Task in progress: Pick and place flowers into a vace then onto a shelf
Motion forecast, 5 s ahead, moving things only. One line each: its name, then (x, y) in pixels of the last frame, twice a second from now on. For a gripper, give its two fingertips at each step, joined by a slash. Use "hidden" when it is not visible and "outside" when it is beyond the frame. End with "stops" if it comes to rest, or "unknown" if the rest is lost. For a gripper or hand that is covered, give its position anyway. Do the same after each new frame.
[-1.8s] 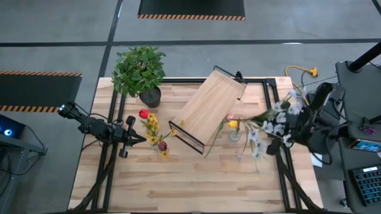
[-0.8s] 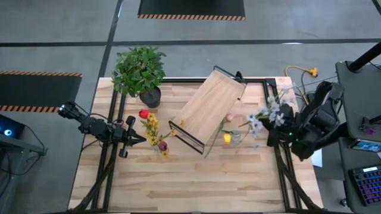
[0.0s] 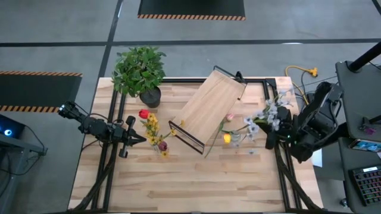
white flower sprig: (263, 119) (259, 124) (255, 126) (243, 127) (242, 128) (242, 128) (242, 128) (246, 130) stops
yellow tulip: (230, 137) (230, 137) (230, 135) (230, 134) (229, 128) (229, 127) (229, 127) (230, 131) stops
robot's right gripper: (254, 121)/(254, 120) (250, 126)/(250, 126) (249, 127)/(249, 127) (249, 135)/(251, 130) (255, 143)/(256, 138) (255, 155)/(256, 149) (252, 172)/(253, 165) (244, 181)/(247, 175) (224, 180)/(226, 177) (207, 170)/(208, 169) (210, 163)/(213, 162)

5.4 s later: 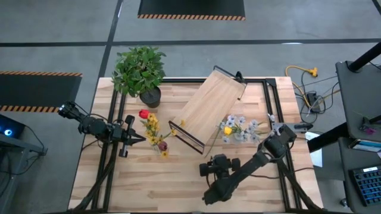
pink tulip: (220, 132) (220, 132) (220, 132) (219, 134) (218, 136) (218, 150) (221, 157) (221, 157) (221, 157) (219, 161) (217, 169)
robot's right gripper: (212, 156)/(219, 155) (211, 148)/(218, 147) (209, 147)/(216, 147) (209, 148)/(215, 148) (214, 152)/(214, 152) (226, 170)/(226, 170) (230, 181)/(234, 179) (216, 160)/(223, 157) (216, 157)/(222, 154) (219, 161)/(222, 160) (222, 172)/(222, 172)

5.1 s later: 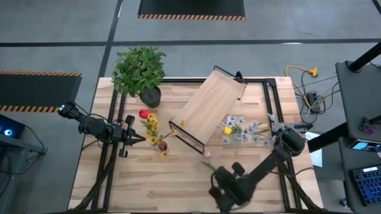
yellow tulip: (230, 132) (230, 132) (230, 132) (230, 132) (230, 132) (230, 132) (233, 134) (235, 136) stops
pink tulip: (217, 170) (220, 184) (224, 199) (227, 200) (229, 194) (242, 181) (247, 157) (252, 136) (257, 129) (252, 125) (244, 126)
robot's right gripper: (220, 176)/(220, 176) (220, 186)/(220, 186) (231, 201)/(231, 201) (235, 198)/(235, 198) (239, 193)/(239, 193) (246, 179)/(246, 179) (247, 154)/(247, 154) (250, 140)/(250, 140) (251, 132)/(251, 132) (245, 127)/(245, 127) (241, 128)/(241, 128)

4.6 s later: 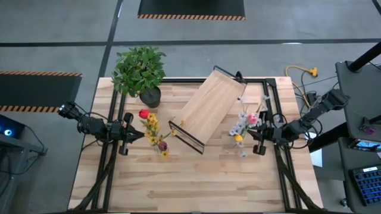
white flower sprig: (246, 124) (244, 124) (243, 123) (243, 121) (245, 121) (248, 120) (250, 121) (250, 122) (256, 122) (257, 125) (259, 125)
yellow tulip: (238, 137) (236, 137) (236, 137) (235, 137) (236, 136) (238, 134) (239, 133) (238, 135) (243, 136) (248, 141) (250, 141)
pink tulip: (250, 125) (243, 127) (240, 127) (240, 126) (243, 125) (247, 123) (248, 124) (246, 128) (250, 126) (252, 131) (254, 133)
small glass vase: (238, 136) (238, 136) (238, 136) (238, 136) (239, 136) (240, 135) (241, 135) (241, 135) (243, 135) (244, 135) (246, 136)
robot's right gripper: (244, 128)/(244, 128) (240, 129)/(240, 129) (237, 130)/(237, 130) (236, 133)/(237, 127) (237, 136)/(240, 124) (237, 138)/(241, 124) (238, 137)/(242, 122) (239, 142)/(241, 128) (245, 142)/(248, 128) (246, 147)/(248, 133) (247, 150)/(249, 134)

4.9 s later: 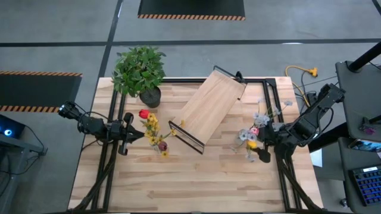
white flower sprig: (258, 125) (264, 124) (264, 123) (268, 126) (271, 128) (273, 125) (274, 122) (275, 120) (275, 118) (274, 117) (273, 114)
yellow tulip: (249, 141) (254, 139) (255, 137) (260, 144) (265, 149) (267, 141) (266, 138) (265, 134) (264, 131) (264, 130) (265, 123)
pink tulip: (252, 133) (258, 130) (260, 129) (263, 137) (266, 144) (269, 138) (269, 135) (268, 133) (268, 130) (268, 125) (270, 120)
small glass vase: (245, 136) (251, 136) (253, 136) (254, 138) (256, 139) (261, 137) (262, 137) (262, 136) (262, 135) (263, 134) (265, 130)
robot's right gripper: (247, 148)/(248, 133) (257, 147)/(258, 132) (259, 147)/(260, 131) (263, 154)/(264, 139) (266, 150)/(268, 134) (268, 145)/(271, 129) (267, 143)/(271, 129) (264, 140)/(272, 127) (264, 139)/(274, 130) (263, 147)/(272, 137) (266, 146)/(272, 135)

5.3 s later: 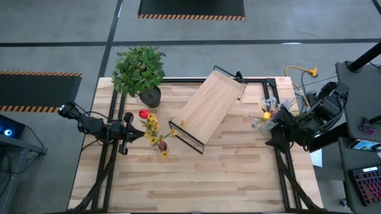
white flower sprig: (271, 111) (271, 111) (272, 109) (272, 108) (272, 107) (272, 107) (272, 107) (276, 104) (277, 102) (277, 105) (276, 106)
yellow tulip: (267, 119) (267, 118) (266, 117) (265, 114) (265, 112) (265, 111) (264, 112) (267, 107) (270, 103) (267, 106) (266, 107)
pink tulip: (272, 117) (272, 117) (272, 116) (271, 115) (271, 114) (271, 113) (271, 113) (273, 110) (274, 107) (273, 112) (272, 112)
robot's right gripper: (266, 144)/(270, 132) (266, 142)/(269, 129) (269, 140)/(271, 126) (270, 140)/(270, 125) (269, 139)/(267, 122) (263, 138)/(263, 122) (260, 144)/(259, 126) (263, 148)/(260, 129) (266, 152)/(261, 133) (261, 153)/(259, 135) (253, 138)/(257, 126)

